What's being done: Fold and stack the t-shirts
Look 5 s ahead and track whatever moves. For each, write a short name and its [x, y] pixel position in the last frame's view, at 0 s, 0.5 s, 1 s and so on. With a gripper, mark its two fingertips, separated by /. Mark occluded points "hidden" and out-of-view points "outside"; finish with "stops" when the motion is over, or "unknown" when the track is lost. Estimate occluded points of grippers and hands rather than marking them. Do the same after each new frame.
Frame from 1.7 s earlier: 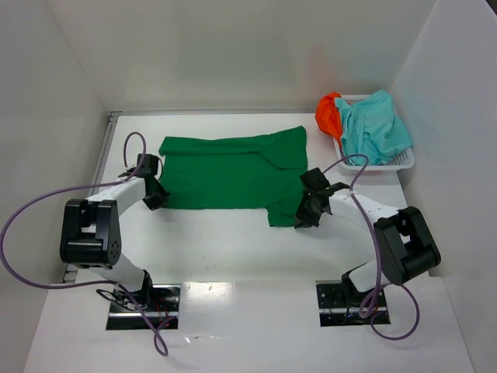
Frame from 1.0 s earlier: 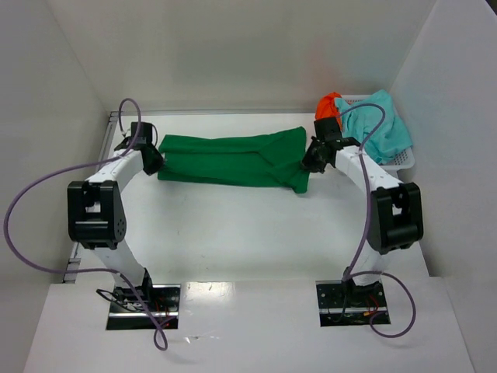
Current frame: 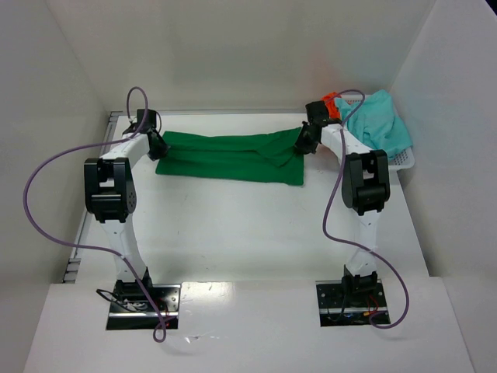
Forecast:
left gripper: [169, 149]/[165, 155] [169, 146]/[165, 151] [168, 144]/[163, 150] [165, 138]/[152, 151] [191, 141]/[173, 151] [206, 147]/[186, 155] [210, 157]/[191, 162] [211, 158]/[193, 162] [201, 148]/[182, 151] [191, 138]/[172, 139] [186, 147]/[170, 142]
right gripper: [295, 148]/[299, 152] [293, 150]/[296, 154] [292, 147]/[296, 152] [292, 140]/[297, 144] [284, 144]/[298, 151] [279, 155]/[291, 160] [276, 148]/[287, 152] [268, 123]/[278, 129] [278, 133]/[286, 138] [288, 144]/[293, 149] [293, 145]/[299, 149]

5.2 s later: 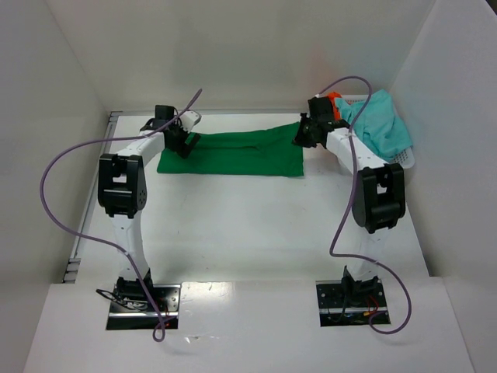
green t-shirt: [232, 152] [241, 154] [256, 171] [263, 192] [263, 201] [257, 198] [249, 195] [247, 196] stops
left gripper: [185, 158]/[172, 149] [197, 167]/[186, 158] [226, 197]/[212, 188] [245, 229]/[226, 219] [252, 240]/[230, 231] [255, 243]/[232, 234] [254, 243]/[231, 236] [245, 238]/[220, 234] [240, 242]/[222, 240] [235, 245]/[223, 245] [232, 249]/[222, 250]
right gripper: [294, 142]/[301, 146] [299, 137]/[306, 141] [301, 141]/[308, 146] [293, 154]/[300, 158] [281, 163]/[288, 166] [261, 157]/[268, 160] [242, 148]/[250, 151] [249, 128]/[263, 132] [261, 157]/[271, 160] [268, 178]/[275, 180] [266, 181]/[273, 183]

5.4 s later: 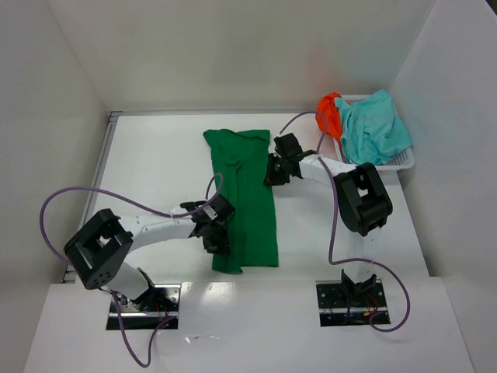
left gripper: [229, 252]/[222, 253] [227, 239]/[217, 241] [221, 228]/[210, 232] [222, 239]/[212, 244] [217, 246]/[212, 249] [215, 251]/[207, 256] [218, 250]/[205, 254] [220, 251]/[208, 255] [220, 260]/[212, 262] [221, 263]/[214, 265] [223, 264]/[213, 267]
right gripper: [265, 183]/[271, 185] [248, 189]/[256, 191] [231, 196]/[241, 197] [232, 194]/[240, 196] [232, 194]/[239, 195] [231, 194]/[238, 195] [231, 189]/[238, 190] [227, 183]/[234, 183] [221, 177]/[227, 177] [219, 174]/[225, 174] [217, 173]/[224, 173]

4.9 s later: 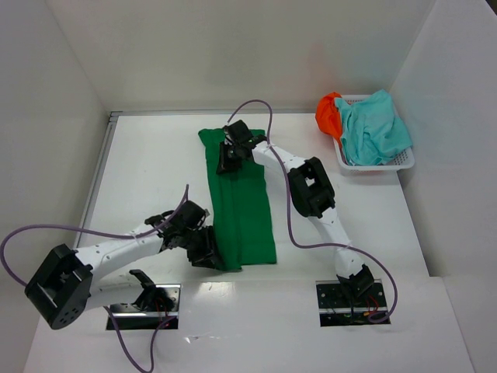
left gripper: [223, 266]/[214, 268] [223, 259]/[211, 264] [221, 259]/[210, 265] [217, 263]/[210, 267] [214, 266]/[206, 271] [221, 251]/[208, 256] [221, 249]/[213, 252] [217, 250]/[212, 254] [214, 253]/[205, 257] [215, 255]/[199, 261] [211, 265]/[205, 268]

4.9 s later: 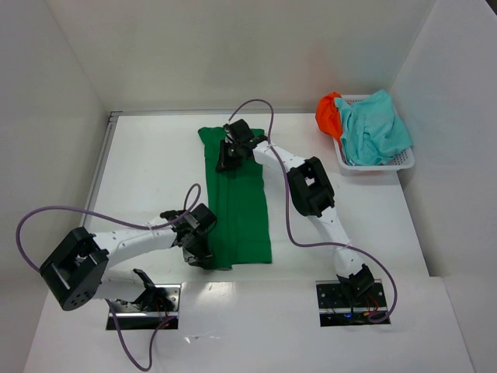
left gripper: [211, 265]/[205, 267] [210, 267]/[204, 269] [210, 264]/[197, 270] [218, 256]/[206, 260] [226, 249]/[215, 250] [230, 252]/[224, 254] [237, 226]/[212, 230] [223, 222]/[198, 229] [218, 236]/[194, 243] [216, 247]/[193, 256] [217, 252]/[196, 261]
right gripper: [216, 171]/[222, 171] [217, 169]/[224, 169] [218, 169]/[224, 169] [226, 170]/[233, 170] [234, 170]/[241, 171] [235, 173]/[241, 174] [244, 167]/[261, 171] [264, 197]/[285, 204] [264, 226]/[286, 232] [261, 246]/[280, 250] [256, 259]/[271, 261]

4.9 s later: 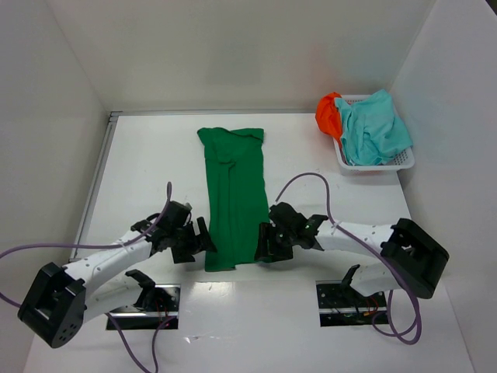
green t-shirt: [236, 198] [236, 198] [236, 196] [235, 188] [235, 173] [235, 168] stops
left gripper: [216, 251]/[194, 261] [225, 256]/[204, 263] [220, 255]/[208, 259] [215, 239]/[211, 242] [214, 196]/[209, 199] [212, 175]/[207, 177] [214, 169]/[205, 172] [211, 162]/[202, 165] [215, 169]/[208, 172] [220, 170]/[213, 173] [216, 160]/[205, 165]
right gripper: [256, 260]/[271, 261] [262, 259]/[268, 260] [263, 255]/[269, 256] [263, 236]/[268, 238] [259, 190]/[264, 193] [253, 171]/[258, 173] [247, 164]/[258, 167] [252, 158]/[263, 161] [254, 161]/[261, 164] [260, 163]/[265, 166] [266, 165]/[273, 168]

